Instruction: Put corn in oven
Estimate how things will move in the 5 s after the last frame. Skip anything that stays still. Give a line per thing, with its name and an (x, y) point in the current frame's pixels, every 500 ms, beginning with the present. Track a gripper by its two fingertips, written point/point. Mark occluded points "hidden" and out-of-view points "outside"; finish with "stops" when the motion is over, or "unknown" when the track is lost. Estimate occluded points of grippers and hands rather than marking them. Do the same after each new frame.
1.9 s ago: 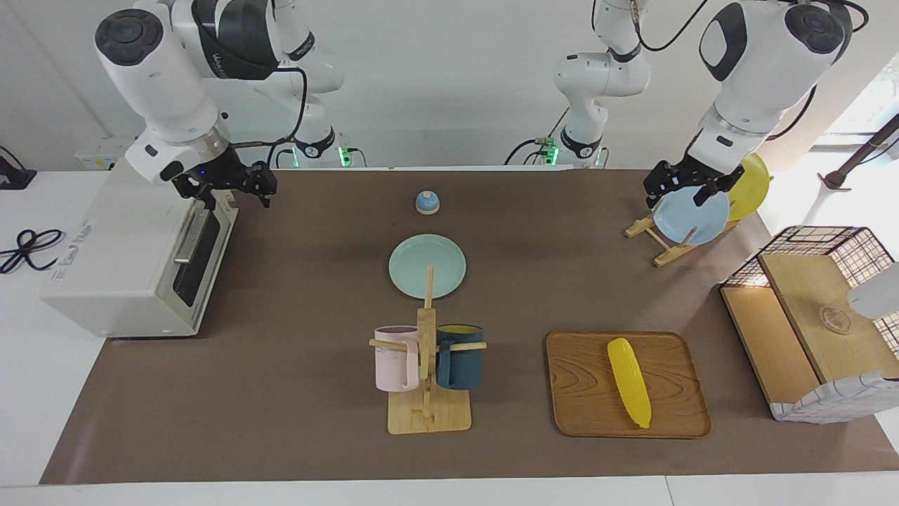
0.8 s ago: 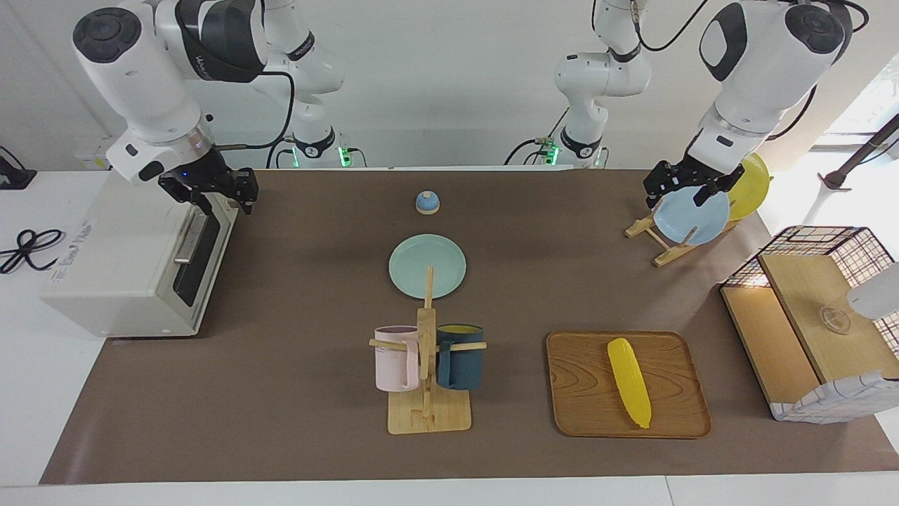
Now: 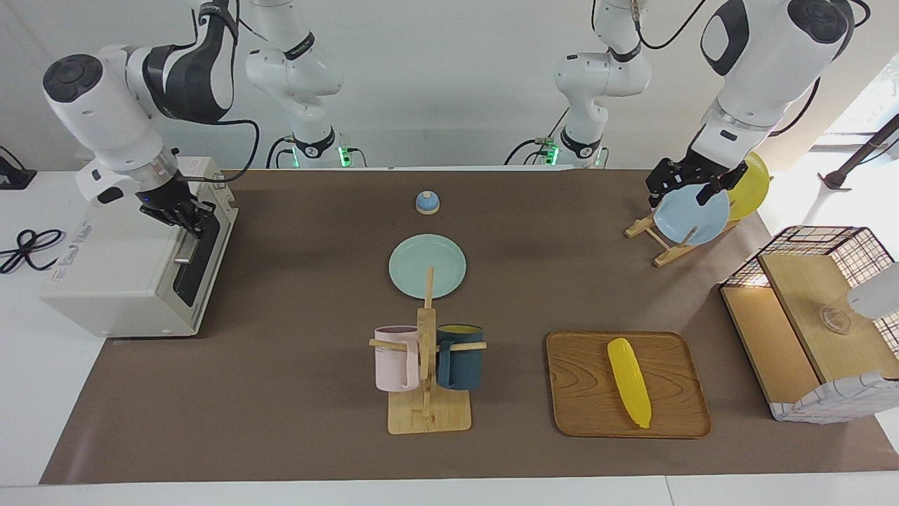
yellow corn cob: (629, 381) (629, 381) (629, 381) (629, 381) (629, 381) (628, 381) (624, 359) (591, 306) (505, 266) (449, 265) (433, 270)
oven door with glass window: (201, 259) (201, 259) (201, 259) (205, 259) (221, 261) (235, 269) (244, 275) stops
robot's left gripper: (656, 204)/(701, 201) (647, 229)/(691, 227) (630, 300)/(673, 301) (611, 359)/(653, 361) (609, 374)/(650, 378) (617, 378)/(641, 381) (615, 366)/(639, 368) (580, 299)/(605, 298) (488, 267)/(511, 265) (430, 257)/(451, 255) (416, 273)/(436, 272)
robot's right gripper: (198, 235)/(198, 235) (193, 237)/(194, 237) (191, 237)/(191, 237) (203, 239)/(203, 239) (248, 253)/(248, 253) (276, 274)/(276, 274) (285, 285)/(286, 285) (299, 287)/(299, 287) (278, 265)/(306, 267) (251, 228)/(296, 228) (258, 230)/(303, 229)

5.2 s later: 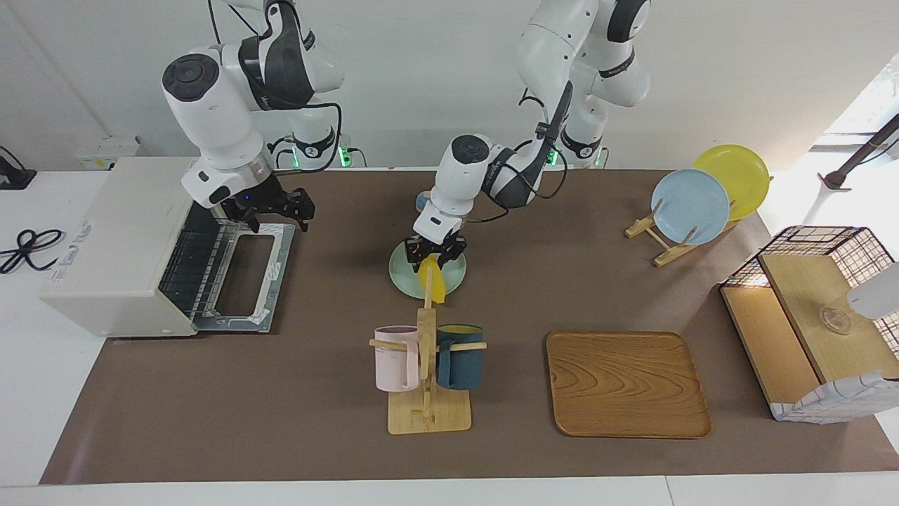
yellow corn cob: (431, 271) (433, 267) (430, 264) (428, 264) (427, 264) (425, 264) (414, 268) (386, 275) (300, 271) (241, 263) (209, 264)
pale green plate: (427, 266) (427, 266) (427, 266) (427, 266) (427, 266) (427, 266) (420, 267) (398, 271) (313, 271) (255, 263) (222, 264)
robot's left gripper: (416, 274)/(436, 272) (414, 267)/(446, 265) (478, 251)/(516, 250) (625, 259)/(666, 256) (665, 230)/(709, 228) (651, 221)/(696, 221) (654, 195)/(701, 194) (667, 197)/(714, 196) stops
robot's right gripper: (258, 230)/(303, 229) (258, 230)/(303, 229) (278, 233)/(322, 229) (391, 245)/(434, 240) (455, 274)/(486, 267) (454, 276)/(477, 271) (461, 269)/(463, 269) (438, 261)/(439, 261) (356, 270)/(357, 270) (293, 266)/(294, 267) (260, 265)/(261, 265)

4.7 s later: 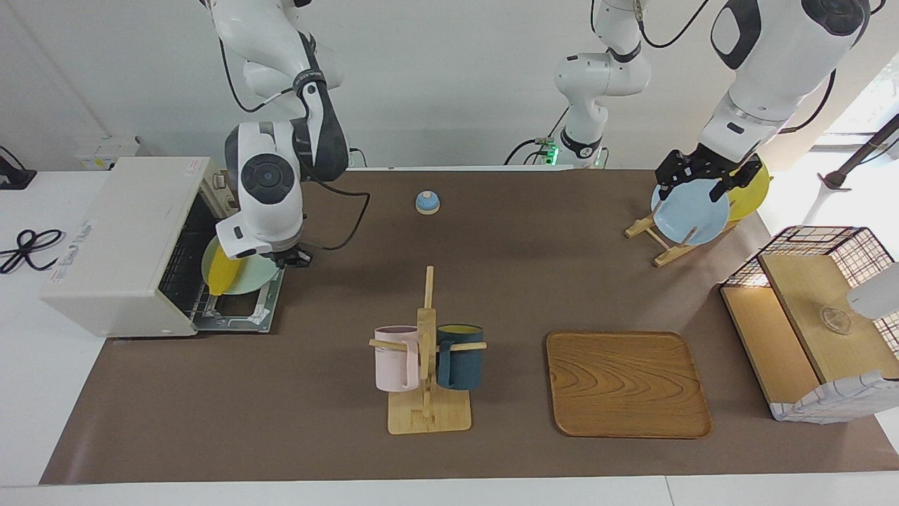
yellow corn cob: (226, 261) (199, 266) (184, 267) stops
pale green plate: (240, 261) (213, 266) (196, 267) (199, 264) stops
robot's right gripper: (280, 265)/(281, 265) (250, 267)/(251, 267) (233, 271)/(234, 271) (233, 267)/(239, 269) (225, 262)/(245, 267) (277, 266)/(287, 267) (306, 282)/(307, 282) (299, 280)/(299, 280) (295, 280)/(295, 280) (289, 281)/(289, 281) (284, 279)/(284, 280)

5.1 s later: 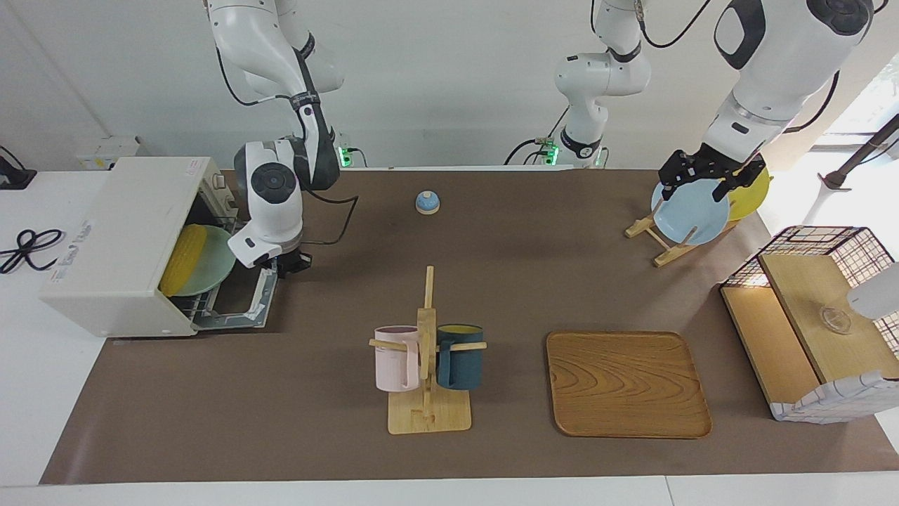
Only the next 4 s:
pale green plate: (198, 260) (184, 259) (166, 257) hidden hidden hidden hidden hidden hidden
oven door with glass window: (242, 274) (227, 265) (206, 259) stops
robot's right gripper: (281, 276)/(281, 276) (256, 262)/(256, 262) (216, 246)/(216, 246) (202, 229)/(202, 229) (214, 210)/(226, 210) (228, 199)/(275, 195) (223, 200)/(273, 195) stops

